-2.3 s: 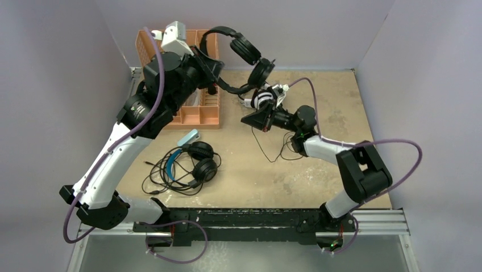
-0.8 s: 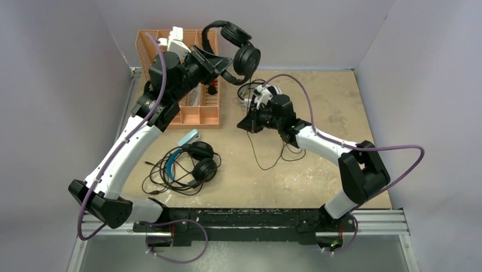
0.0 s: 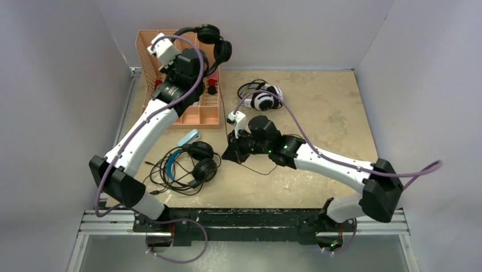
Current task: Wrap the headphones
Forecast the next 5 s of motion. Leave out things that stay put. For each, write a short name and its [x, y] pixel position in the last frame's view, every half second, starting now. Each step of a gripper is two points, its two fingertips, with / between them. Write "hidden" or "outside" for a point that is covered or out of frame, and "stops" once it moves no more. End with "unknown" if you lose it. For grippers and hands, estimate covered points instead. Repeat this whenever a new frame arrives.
black wired headphones: [205, 50] [220, 106] [228, 127] [235, 111] [232, 77] [218, 50] [207, 52] [197, 61] [201, 75] [213, 92] [224, 110]
robot's left gripper: [177, 64]/[178, 63] [190, 102]/[191, 102] [206, 116]/[207, 117] [229, 111]/[230, 111] [223, 70]/[224, 70] [187, 49]/[188, 49] [165, 63]/[167, 62] [177, 78]/[178, 78] [181, 78]/[182, 77] [210, 105]/[211, 104] [212, 108]/[213, 108]
robot's right gripper: [223, 156]/[223, 156] [239, 127]/[239, 127] [265, 95]/[265, 95] [248, 107]/[248, 106] [235, 113]/[236, 113] [233, 147]/[233, 147] [235, 157]/[235, 157] [245, 137]/[245, 137] [231, 154]/[231, 154] [230, 117]/[230, 117] [258, 94]/[258, 94]

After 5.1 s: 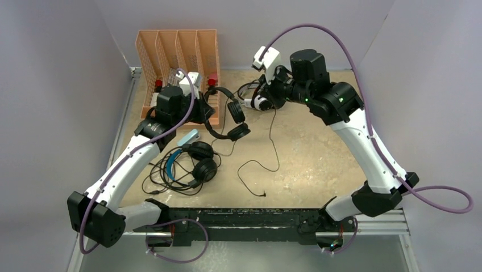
black wired headphones: [227, 113] [227, 107] [228, 85] [225, 78] [217, 81] [209, 84] [211, 108] [216, 114] [219, 104] [211, 84] [207, 79]
robot's left gripper: [214, 110]/[215, 110] [220, 101]/[221, 101] [223, 84]/[224, 84] [215, 73]/[216, 73] [182, 64]/[183, 63] [178, 77]/[179, 76] [185, 106]/[186, 106] [193, 109]/[194, 110] [207, 106]/[208, 106] [185, 76]/[187, 75] [178, 82]/[180, 82]
robot's right gripper: [261, 91]/[261, 91] [265, 117]/[265, 117] [257, 117]/[257, 117] [253, 132]/[253, 132] [241, 149]/[241, 149] [232, 154]/[232, 154] [238, 104]/[238, 103] [241, 97]/[241, 97] [259, 109]/[259, 109] [252, 140]/[252, 140] [239, 144]/[239, 144]

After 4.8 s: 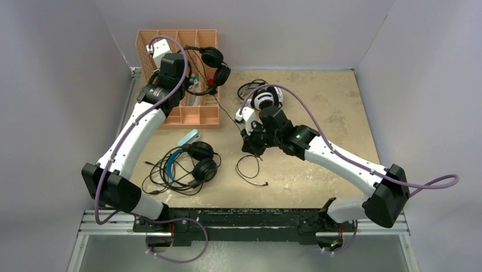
black wired headphones: [206, 71] [209, 96] [214, 108] [219, 115] [224, 118] [225, 104] [224, 78] [222, 53] [210, 50] [198, 48] [199, 68]
robot's left gripper: [179, 79]/[180, 79] [183, 103]/[185, 103] [192, 105]/[193, 106] [199, 112]/[200, 113] [207, 114]/[208, 114] [214, 109]/[215, 109] [221, 84]/[222, 84] [212, 58]/[213, 58] [183, 48]/[184, 47] [162, 51]/[164, 50] [173, 86]/[175, 85]
robot's right gripper: [242, 149]/[242, 149] [231, 112]/[231, 112] [238, 91]/[238, 91] [236, 80]/[236, 80] [245, 84]/[245, 84] [246, 101]/[246, 101] [232, 99]/[233, 99] [221, 109]/[222, 109] [239, 136]/[239, 136] [250, 149]/[250, 149] [237, 120]/[237, 120]

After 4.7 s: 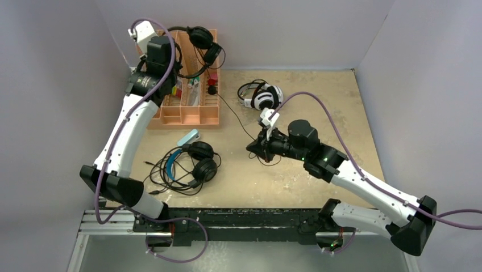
black wired headphones: [196, 52] [201, 81] [208, 108] [218, 114] [230, 94] [228, 60] [222, 70] [215, 81] [219, 96] [226, 101] [233, 106]
robot's left gripper: [167, 62]/[168, 62] [181, 102]/[182, 102] [180, 102]/[182, 102] [200, 103]/[202, 103] [222, 92]/[223, 92] [220, 63]/[221, 62] [187, 51]/[189, 50] [178, 66]/[179, 65] [191, 101]/[193, 102] [201, 109]/[203, 110] [215, 104]/[216, 104]
robot's right gripper: [246, 147]/[246, 147] [235, 91]/[235, 91] [249, 70]/[250, 69] [244, 75]/[245, 74] [227, 92]/[228, 91] [225, 115]/[225, 115] [234, 149]/[234, 149] [245, 152]/[245, 152] [251, 92]/[251, 92] [260, 69]/[260, 68] [243, 93]/[243, 93]

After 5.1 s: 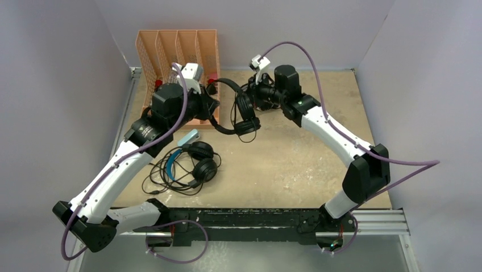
black wired headphones: [234, 107] [230, 73] [224, 65] [227, 97] [225, 123] [227, 131] [229, 137] [232, 134] [234, 129] [237, 124] [245, 121]
robot's left gripper: [218, 101]/[219, 102] [222, 73]/[223, 73] [195, 62]/[197, 62] [199, 99]/[201, 99] [203, 118]/[204, 119] [209, 125]/[210, 126] [213, 128]/[214, 128] [220, 129]/[221, 130] [214, 127]/[215, 127] [214, 131]/[215, 131] [222, 123]/[223, 123]
robot's right gripper: [241, 95]/[241, 95] [234, 109]/[234, 109] [236, 132]/[236, 132] [237, 129]/[237, 129] [247, 124]/[247, 123] [250, 122]/[251, 121] [253, 130]/[254, 127] [249, 136]/[251, 131] [263, 136]/[275, 126] [271, 136]/[287, 127] [272, 138]/[288, 131]

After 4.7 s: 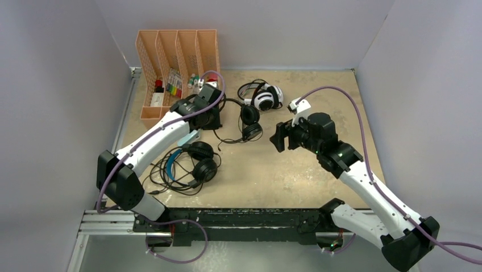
black wired headphones: [238, 121] [249, 120] [254, 123] [253, 125] [252, 125] [252, 125] [252, 125] [251, 125] [244, 115] [231, 97] [233, 90]
robot's left gripper: [215, 126]/[216, 126] [226, 128]/[227, 128] [236, 128]/[237, 128] [225, 122]/[234, 123] [196, 111]/[212, 110] [204, 122]/[221, 121] [224, 118]/[235, 118] [227, 124]/[230, 124] [221, 112]/[222, 112] [201, 92]/[203, 92] [202, 89]/[204, 89]
robot's right gripper: [270, 138]/[286, 130] [275, 136]/[292, 129] [276, 135]/[294, 129] [274, 135]/[291, 129] [264, 138]/[281, 130] [254, 127]/[272, 121] [275, 122]/[297, 118] [275, 128]/[297, 124] [275, 129]/[296, 124] [256, 124]/[272, 117] [251, 125]/[264, 113]

